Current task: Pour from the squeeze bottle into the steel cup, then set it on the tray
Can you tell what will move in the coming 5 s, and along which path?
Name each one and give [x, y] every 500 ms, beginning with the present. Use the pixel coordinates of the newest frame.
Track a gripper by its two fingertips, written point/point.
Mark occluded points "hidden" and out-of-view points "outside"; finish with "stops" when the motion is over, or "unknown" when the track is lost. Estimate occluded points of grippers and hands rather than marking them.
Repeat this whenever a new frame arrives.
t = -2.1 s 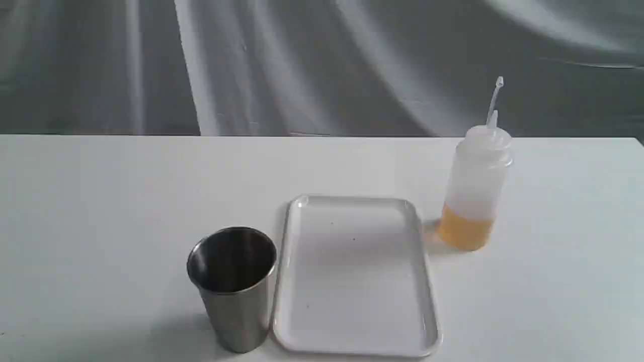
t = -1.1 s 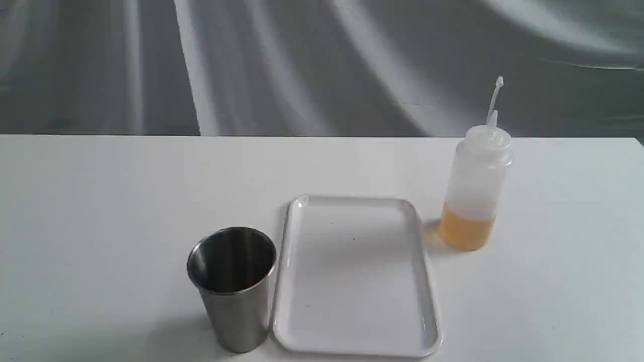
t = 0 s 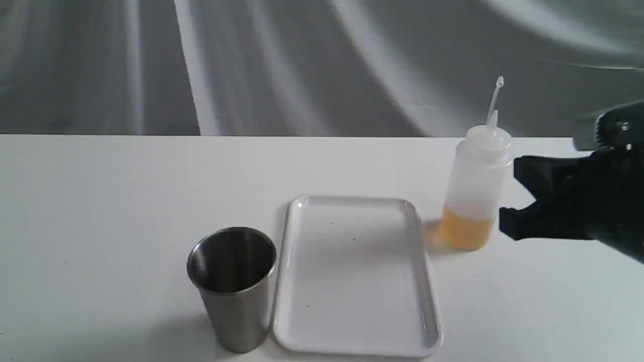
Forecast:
translucent squeeze bottle with amber liquid: [476, 186] [476, 186] [476, 186] [476, 186] [476, 186] [476, 186] [476, 186] [476, 186] [476, 186] [467, 188] [469, 170]
robot's right gripper: [517, 172]/[517, 172] [495, 234]/[495, 234] [492, 240]/[501, 239] [462, 247]/[529, 232] [459, 242]/[527, 229] [453, 212]/[519, 204] [446, 179]/[511, 171] [442, 206]/[504, 198] [438, 192]/[493, 183] [437, 193]/[481, 185] [433, 192]/[478, 183]

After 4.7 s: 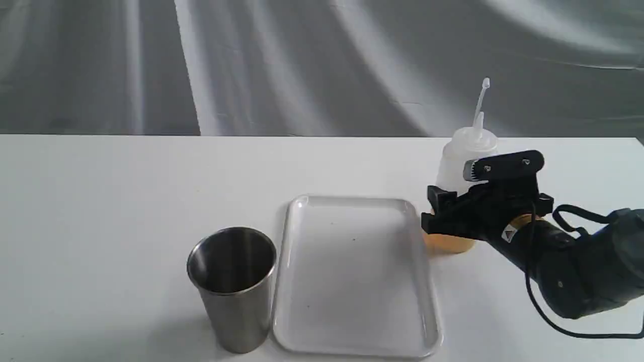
translucent squeeze bottle with amber liquid: [462, 188] [474, 158] [448, 126] [387, 87] [354, 89] [341, 122] [334, 145] [337, 163] [344, 171] [353, 170] [354, 169]
robot's right gripper: [432, 193]/[476, 185] [440, 167]/[486, 158] [443, 126]/[494, 104] [365, 121]/[404, 72] [342, 127]/[371, 63] [334, 161]/[357, 101] [329, 187]/[345, 125] [342, 183]/[350, 123] [348, 198]/[344, 139] [360, 193]/[346, 137] [359, 194]/[337, 139]

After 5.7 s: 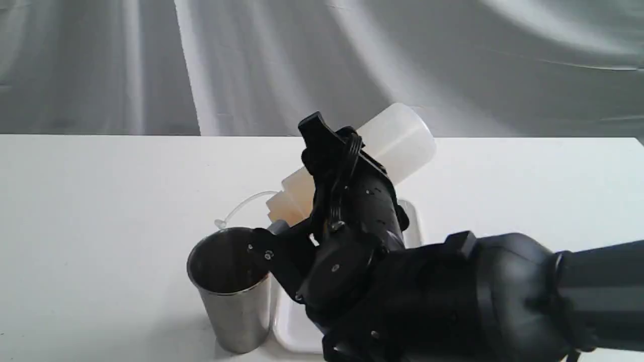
translucent squeeze bottle with amber liquid: [354, 167] [354, 167] [353, 168] [362, 169] [416, 143] [480, 112] [516, 99] [510, 116] [499, 81] [521, 35] [485, 52]
robot's right gripper: [367, 189]/[335, 139] [370, 187]/[336, 138] [359, 191]/[347, 134] [351, 192]/[379, 139] [398, 161]/[467, 133] [460, 99]/[547, 85] [475, 94]/[564, 85] [461, 116]/[546, 110] [448, 85]/[533, 69] [473, 31]/[565, 9] [434, 49]/[508, 21]

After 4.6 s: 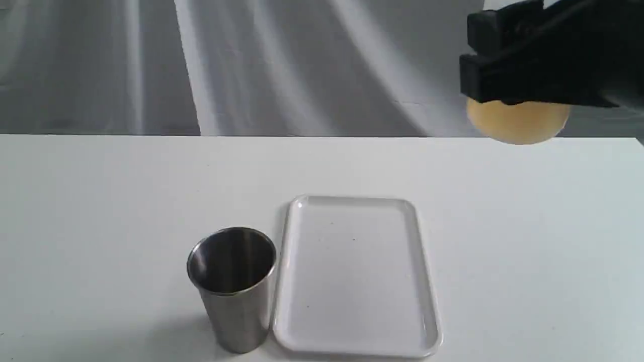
translucent squeeze bottle with amber liquid: [527, 25] [470, 60] [412, 127] [385, 181] [372, 215] [367, 225] [365, 230] stops
robot's right gripper: [475, 23]/outside [423, 54]/[494, 28] [370, 154]/[424, 122] [344, 206]/[391, 180] [340, 230]/[384, 207] [333, 226]/[377, 203] [335, 238]/[378, 216] [334, 245]/[376, 222] [334, 245]/[376, 222] [323, 250]/[385, 216] [335, 204]/[406, 168]

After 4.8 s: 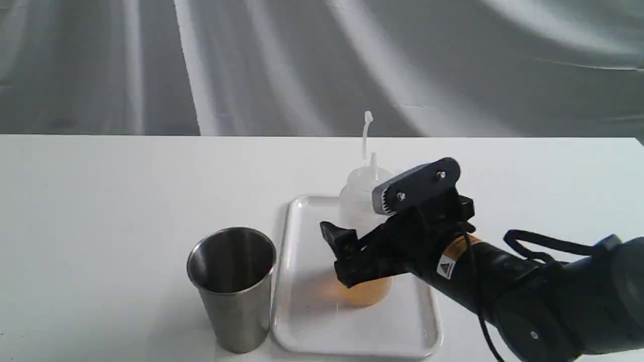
robot's right gripper: [327, 234]/[392, 198] [364, 154]/[448, 113] [618, 106]/outside outside outside outside outside outside outside stops

